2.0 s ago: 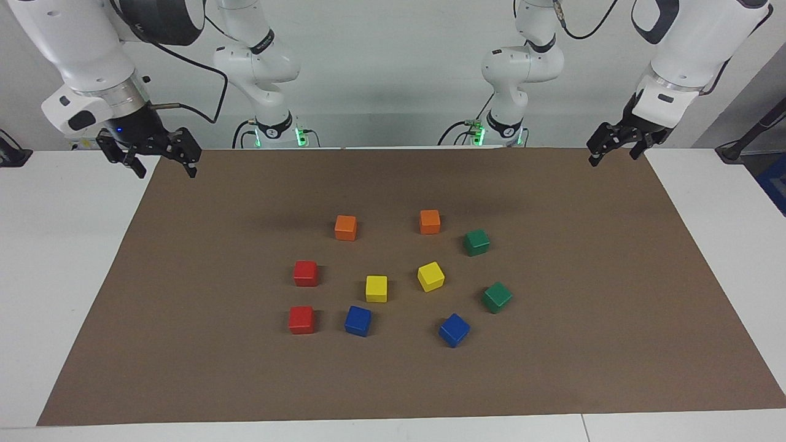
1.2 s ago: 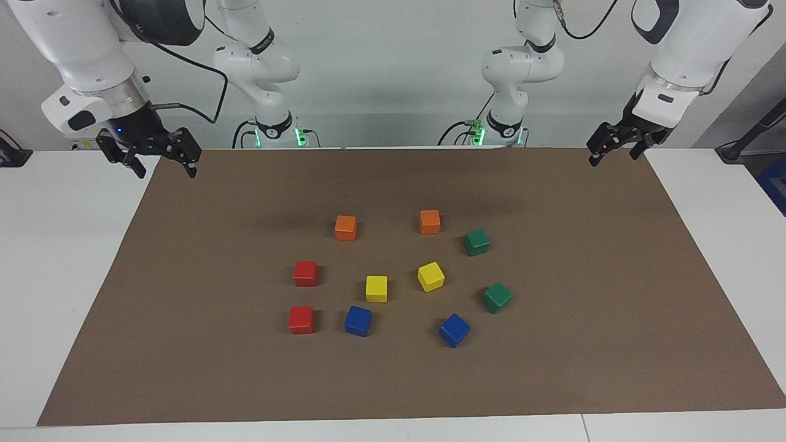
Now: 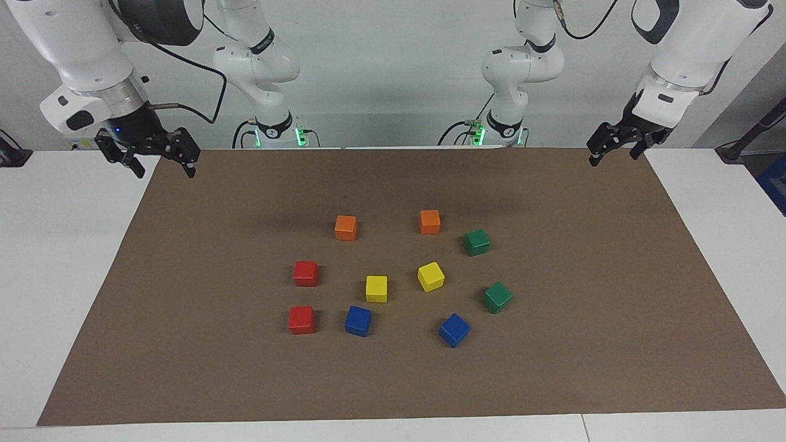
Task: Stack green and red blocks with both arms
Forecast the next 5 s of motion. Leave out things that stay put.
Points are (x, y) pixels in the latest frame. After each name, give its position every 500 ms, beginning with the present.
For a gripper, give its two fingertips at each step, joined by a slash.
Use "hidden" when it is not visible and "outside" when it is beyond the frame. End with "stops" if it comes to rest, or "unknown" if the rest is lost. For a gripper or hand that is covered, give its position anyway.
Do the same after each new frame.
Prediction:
red block: (306, 273) (306, 273) (306, 273) (306, 273) (306, 273) (306, 273) (306, 273) (306, 273) (306, 273) (303, 274) (287, 267)
robot's left gripper: (596, 162)/(633, 156) (596, 162)/(633, 156) (596, 162)/(633, 156) (596, 162)/(633, 156) (596, 162)/(633, 156) (594, 161)/(631, 154) (566, 170)/(604, 166) (500, 223)/(534, 217) (480, 239)/(509, 228) (466, 241)/(494, 231) (455, 244)/(484, 235)
robot's right gripper: (143, 174)/(190, 174) (188, 198)/(232, 200) (214, 226)/(255, 230) (264, 246)/(302, 249) (286, 266)/(321, 270) (288, 269)/(322, 272) (289, 268)/(322, 271) (289, 268)/(319, 271) (290, 269)/(317, 272) (295, 273)/(314, 275) (279, 266)/(299, 266)

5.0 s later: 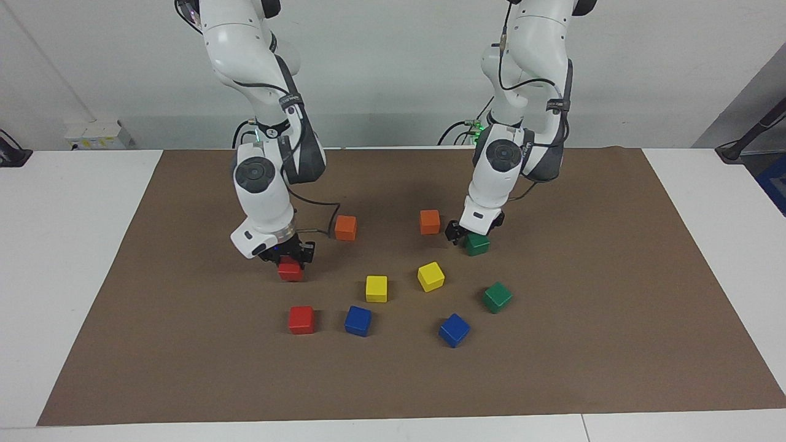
red block: (290, 268) (227, 261) (224, 277) stops
green block: (476, 242) (476, 242) (493, 243) (567, 249) (594, 261) (587, 265) (585, 266) (585, 266) hidden (585, 266) (585, 266)
robot's left gripper: (456, 243)/(484, 234) (458, 246)/(484, 239) (479, 245)/(496, 241) (560, 248)/(579, 246) (580, 260)/(598, 259) (574, 265)/(592, 263) (571, 266)/(592, 265) (582, 268)/(613, 262) (541, 295)/(572, 279) (510, 316)/(537, 298) (494, 313)/(519, 296)
robot's right gripper: (282, 266)/(302, 267) (216, 261)/(237, 258) (214, 276)/(235, 274) (215, 282)/(236, 280) (211, 281)/(240, 279) (223, 269)/(262, 269) (261, 284)/(299, 285) (276, 309)/(314, 309) (281, 318)/(319, 316) (281, 326)/(319, 323) (286, 327)/(317, 325)

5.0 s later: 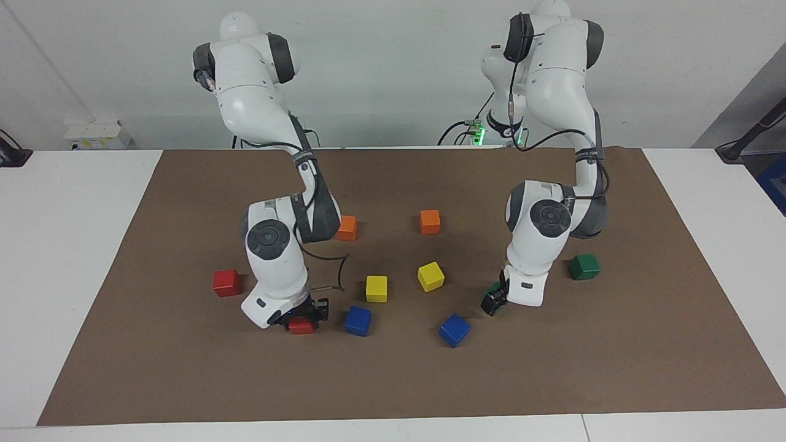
red block: (301, 319) (300, 318) (262, 287) (220, 268) (219, 271) stops
green block: (496, 297) (496, 297) (496, 297) (515, 286) (596, 251) (607, 250) (598, 255) stops
robot's left gripper: (492, 313)/(518, 295) (490, 310)/(514, 291) (489, 309)/(509, 293) (509, 296)/(524, 285) (583, 256)/(603, 251) (595, 256)/(615, 255) (587, 260)/(607, 258) (585, 261)/(604, 259) (584, 262)/(603, 260) (580, 261)/(611, 258) (585, 252)/(618, 248)
robot's right gripper: (287, 327)/(316, 325) (289, 327)/(311, 325) (254, 296)/(277, 293) (211, 277)/(234, 272) (210, 277)/(232, 273) (210, 281)/(233, 277) (208, 284)/(230, 279) (208, 285)/(230, 281) (208, 285)/(230, 281) (198, 283)/(237, 278) (186, 260)/(227, 256)

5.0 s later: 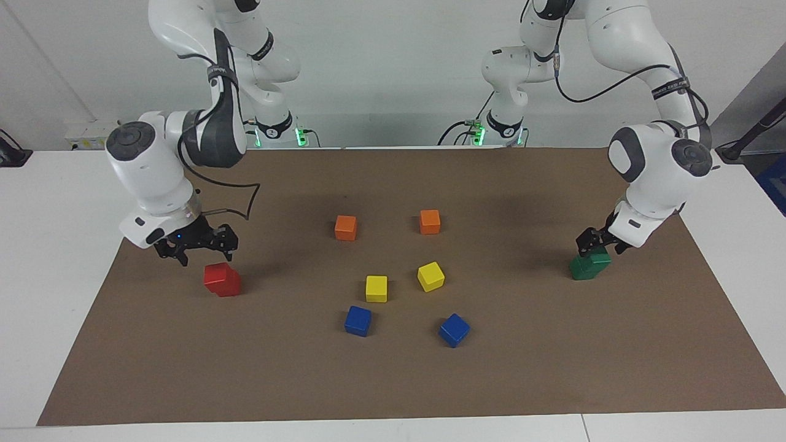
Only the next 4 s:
robot's left gripper: (584, 253)/(617, 250) (602, 201)/(639, 198) (600, 185)/(636, 182) (605, 188)/(643, 186) (599, 188)/(637, 187) (598, 184)/(636, 182) stops
robot's right gripper: (187, 263)/(228, 258) (171, 201)/(216, 197) (163, 173)/(207, 170) (162, 176)/(207, 172) (154, 176)/(201, 173) stops

